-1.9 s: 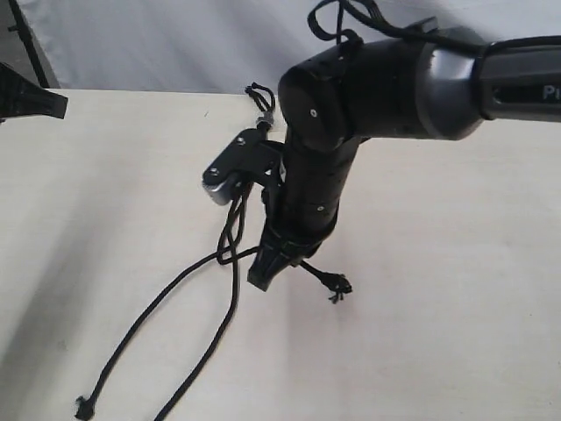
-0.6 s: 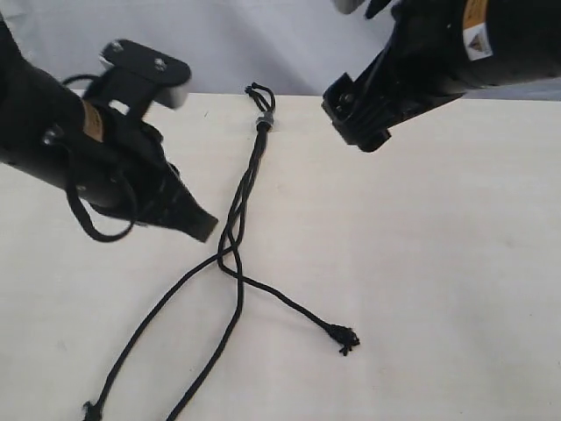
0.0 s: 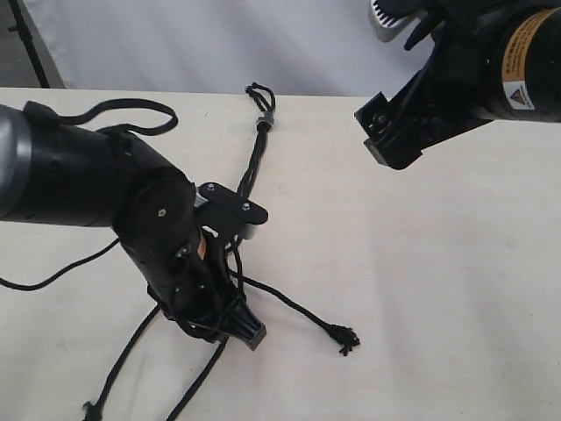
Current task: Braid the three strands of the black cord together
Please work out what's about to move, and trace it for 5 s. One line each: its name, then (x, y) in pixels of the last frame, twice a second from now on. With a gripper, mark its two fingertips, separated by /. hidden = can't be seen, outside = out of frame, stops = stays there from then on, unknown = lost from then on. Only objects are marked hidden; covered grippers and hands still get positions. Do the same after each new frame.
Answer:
black three-strand cord: (224, 276) (219, 275) (217, 269) (215, 264) (210, 260) (199, 260) (195, 260) (210, 268) (230, 272) (224, 279) (228, 279)
robot's left gripper: (183, 271)/(216, 291) (210, 293)/(213, 295) (211, 287)/(213, 288) (174, 226)/(175, 228) (176, 232)/(177, 234) (154, 213)/(154, 214) (134, 207)/(135, 209) (158, 256)/(159, 258) (196, 264)/(197, 266) (179, 272)/(182, 277) (175, 217)/(203, 257)
robot's right gripper: (389, 103)/(481, 32) (386, 101)/(478, 29) (386, 100)/(479, 30) (386, 100)/(479, 30) (382, 102)/(474, 33) (379, 100)/(471, 30) (378, 98)/(469, 27) (377, 98)/(468, 27) (377, 97)/(468, 27) (377, 97)/(468, 27) (372, 99)/(466, 36)

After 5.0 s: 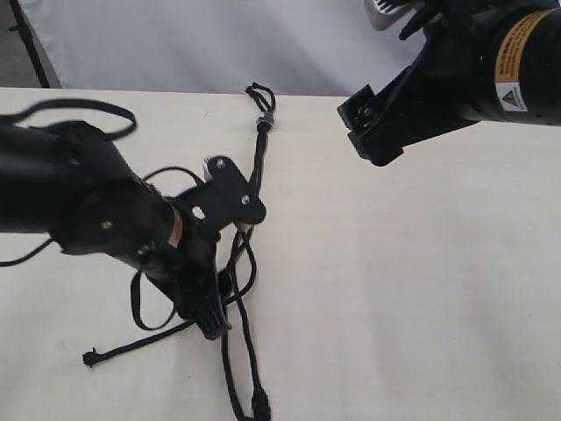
black three-strand cord: (228, 279) (228, 279) (228, 279) (228, 279) (224, 278) (211, 273) (220, 279) (218, 281) stops
robot's left gripper: (175, 217)/(203, 257) (16, 83)/(17, 83) (10, 78)/(11, 79) (9, 82)/(10, 82) (9, 82)/(10, 82) (8, 84)/(9, 85) (8, 85)/(9, 85) (8, 86)/(9, 86) (18, 95)/(19, 95) (30, 90)/(31, 90) (33, 71)/(34, 71)
robot's right gripper: (372, 99)/(466, 36) (244, 255)/(308, 178) (194, 406)/(240, 310) outside/(256, 333) (211, 348)/(212, 345) (251, 335)/(252, 332) (228, 364)/(229, 361) (230, 371)/(235, 345) (245, 261)/(273, 196) (392, 63)/(465, 17) (451, 34)/outside

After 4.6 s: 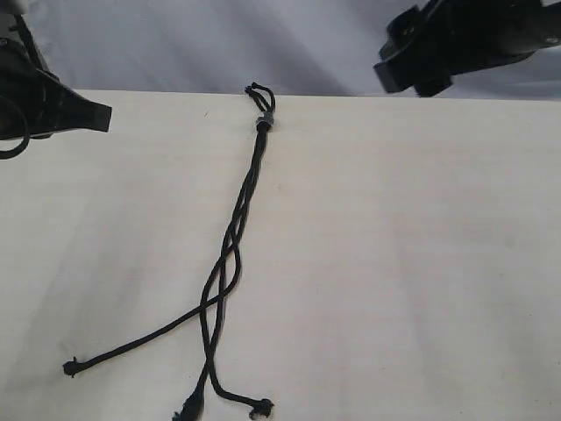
robot's left gripper: (33, 89)/(34, 89) (20, 77)/(21, 77) outside outside outside outside outside outside stops
robot's right gripper: (423, 45)/(500, 3) (451, 34)/outside (451, 34)/outside (451, 34)/outside (451, 34)/outside (451, 34)/outside (451, 34)/outside (451, 34)/outside (453, 15)/outside (558, 125)/outside (539, 259)/outside

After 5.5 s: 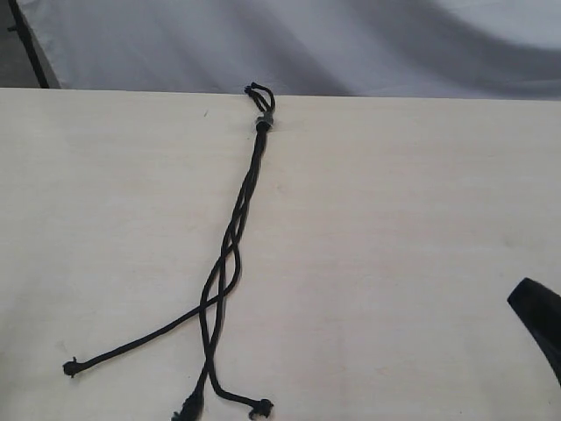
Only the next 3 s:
robot's right gripper: (533, 269)/outside outside outside outside outside stops

